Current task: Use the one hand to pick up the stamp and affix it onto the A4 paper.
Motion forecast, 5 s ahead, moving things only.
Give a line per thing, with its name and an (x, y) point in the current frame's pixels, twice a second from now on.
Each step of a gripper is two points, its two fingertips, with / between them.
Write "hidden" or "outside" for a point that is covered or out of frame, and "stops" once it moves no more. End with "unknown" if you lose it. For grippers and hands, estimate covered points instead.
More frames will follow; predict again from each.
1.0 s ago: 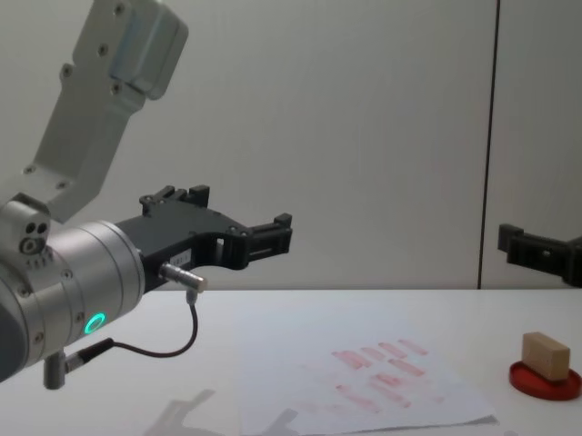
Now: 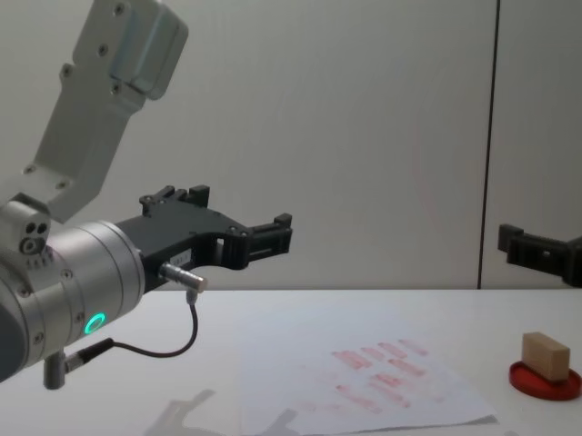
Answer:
wooden block stamp: (546, 356) (546, 356) (546, 356) (546, 356) (546, 356) (549, 358) (551, 359) (559, 367) (557, 372) (532, 330) (488, 282)
round red ink pad: (545, 380) (545, 380) (545, 380) (545, 380) (545, 380) (547, 380) (550, 381) (556, 384) (555, 387) (536, 373) (531, 372)
right gripper: (506, 238)/(580, 231) (511, 254)/(580, 248) (527, 277)/(580, 271) (522, 306)/(580, 298) (499, 333)/(577, 325) (515, 341)/(567, 334) (531, 348)/(557, 343) (540, 356)/(560, 351) (539, 361)/(559, 355) (514, 319)/(534, 313) (471, 272)/(491, 267)

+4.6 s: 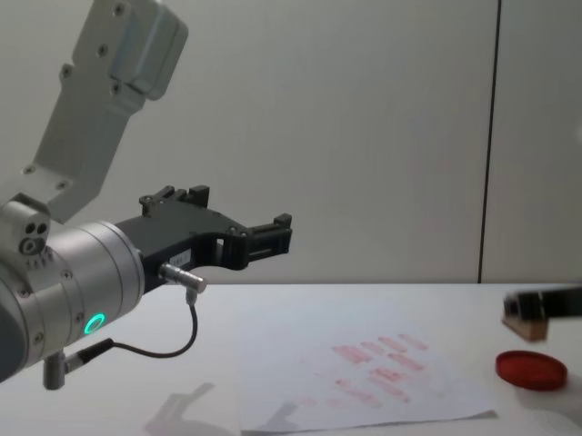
wooden block stamp: (526, 319) (478, 273) (437, 262) (405, 301) (373, 340) (357, 359) (353, 365) (352, 366) (360, 320) (402, 251) (464, 246)
round red ink pad: (531, 370) (530, 373) (530, 375) (530, 375) (530, 375) (530, 377) (529, 381) (528, 382) (532, 373) stops
right gripper: (508, 308)/(528, 302) (462, 263)/(481, 258) (421, 252)/(440, 247) (389, 292)/(408, 287) (357, 333)/(376, 327) (341, 353)/(360, 346) (336, 359)/(356, 352) (336, 362)/(356, 354) (345, 315)/(364, 308) (386, 245)/(405, 239) (445, 236)/(467, 231)

